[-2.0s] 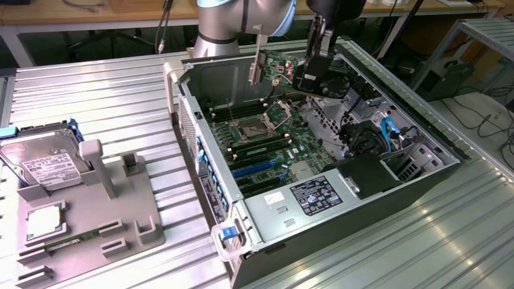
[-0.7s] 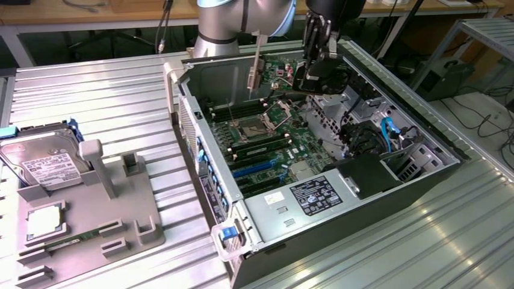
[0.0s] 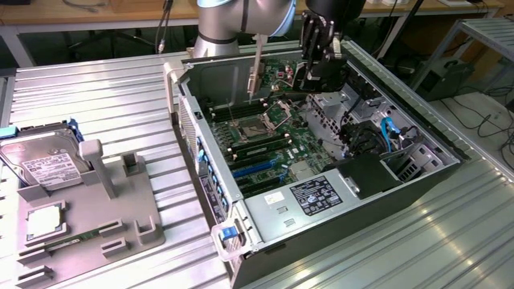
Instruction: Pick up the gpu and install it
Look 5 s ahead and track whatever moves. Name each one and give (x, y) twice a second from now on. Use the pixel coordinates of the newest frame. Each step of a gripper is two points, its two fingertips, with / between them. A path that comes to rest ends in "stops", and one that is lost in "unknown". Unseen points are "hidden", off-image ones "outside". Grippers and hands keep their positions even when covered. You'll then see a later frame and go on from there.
graphics card: (297, 75) (297, 77) (296, 80) (296, 84) (293, 88) (291, 91) (288, 95) (285, 100) (281, 104) (279, 107) (276, 110)
gripper: (304, 80)/(307, 87) (304, 81)/(307, 88) (302, 84)/(306, 91) (300, 87)/(305, 94) (299, 90)/(304, 97) (296, 92)/(301, 99) (293, 96)/(298, 103) (290, 100)/(294, 107) (284, 105)/(288, 112) (284, 109)/(289, 116) (282, 109)/(286, 116)

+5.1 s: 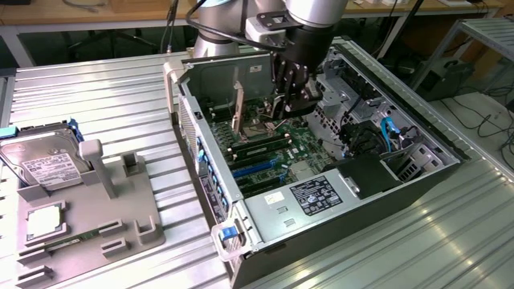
graphics card: (275, 110) (273, 113) (269, 118) (266, 122) (263, 127) (262, 130) (261, 134) (259, 139) (258, 142) stops
gripper: (280, 110)/(284, 117) (279, 113)/(283, 120) (272, 117)/(276, 124) (273, 124)/(278, 131) (268, 128)/(272, 135) (267, 131)/(271, 138) (265, 134)/(269, 141) (265, 139)/(269, 146) (265, 142)/(269, 150) stops

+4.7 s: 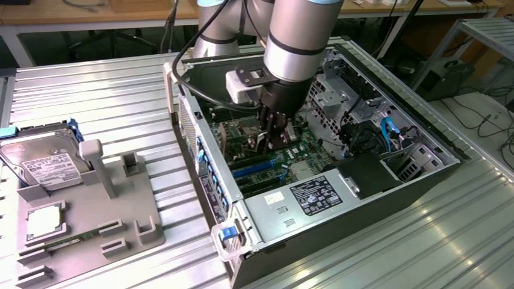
graphics card: (257, 144) (257, 146) (257, 148) (256, 149) (256, 152) (255, 154) (255, 154) (255, 155) (254, 156) stops
gripper: (265, 144)/(268, 151) (265, 146)/(269, 153) (264, 146)/(268, 154) (264, 148)/(268, 155) (263, 151)/(267, 158) (263, 152)/(267, 159) (264, 153)/(268, 160) (263, 154)/(267, 161) (263, 155)/(266, 162) stops

